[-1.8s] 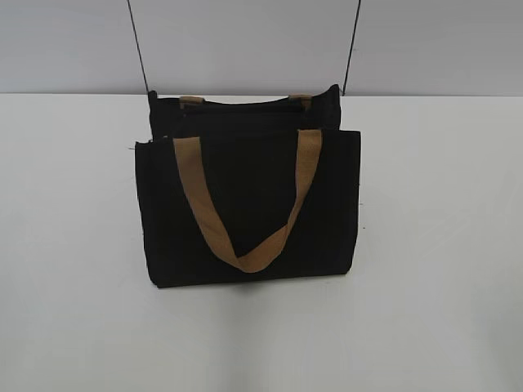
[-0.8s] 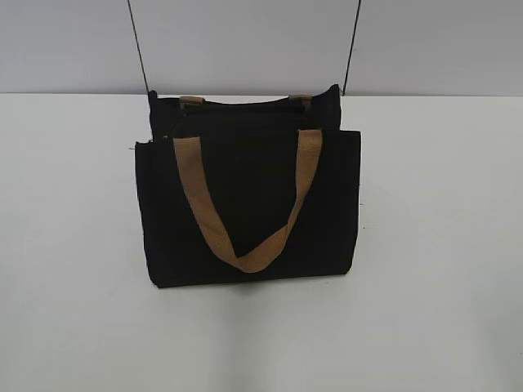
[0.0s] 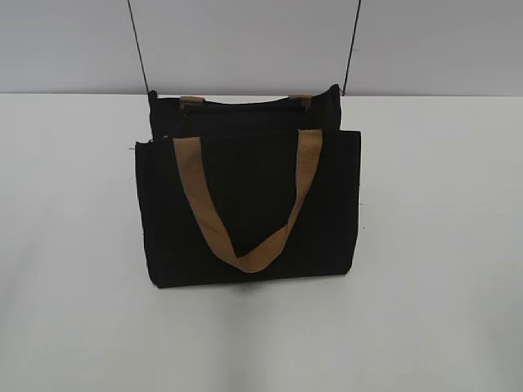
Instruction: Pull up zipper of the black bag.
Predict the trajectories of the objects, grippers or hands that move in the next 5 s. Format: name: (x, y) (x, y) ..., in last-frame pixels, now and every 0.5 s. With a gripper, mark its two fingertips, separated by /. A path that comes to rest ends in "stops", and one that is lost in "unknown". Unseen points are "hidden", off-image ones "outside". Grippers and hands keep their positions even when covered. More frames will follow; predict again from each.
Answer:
robot's left gripper: outside outside (57, 167)/(82, 180) (146, 202)/(157, 220) (176, 192)/(185, 210) (187, 177)/(188, 179) (138, 143)/(139, 144) (106, 98)/(108, 99) (102, 73)/(103, 74) (107, 61)/(108, 62) (106, 44)/(107, 45)
robot's right gripper: outside outside outside outside outside outside outside outside outside (391, 91)/(444, 78) (168, 92)/(210, 96)

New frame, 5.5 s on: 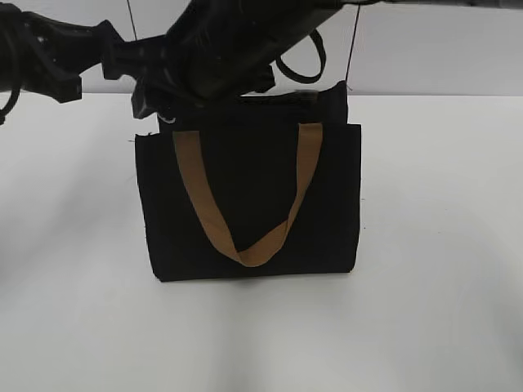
robot's left gripper: (109, 40)/(111, 41) (122, 41)/(123, 42) (122, 41)/(123, 42) (108, 57)/(110, 58) (101, 94)/(103, 95) (87, 129)/(88, 130) (81, 132)/(83, 132) (80, 132)/(82, 133) (72, 128)/(74, 129) (45, 118)/(87, 135) (48, 166)/(94, 182)
robot's right gripper: (137, 109)/(173, 110) (137, 109)/(164, 110) (151, 114)/(151, 114) (149, 107)/(149, 107) (163, 97)/(163, 97) (161, 94)/(161, 94) (212, 97)/(212, 97) (289, 95)/(289, 95) (354, 90)/(354, 90) (330, 86)/(374, 69) (426, 100)/(475, 70)

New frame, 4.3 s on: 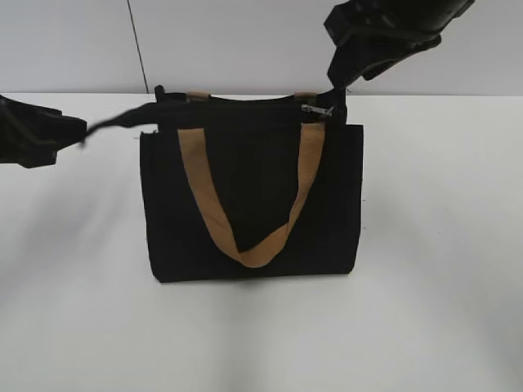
robot's left gripper: (62, 119)/(84, 128) (40, 134)/(86, 153) (29, 161)/(79, 185) outside stops
robot's right gripper: (335, 85)/(363, 75) (374, 81)/(421, 57) outside outside stops

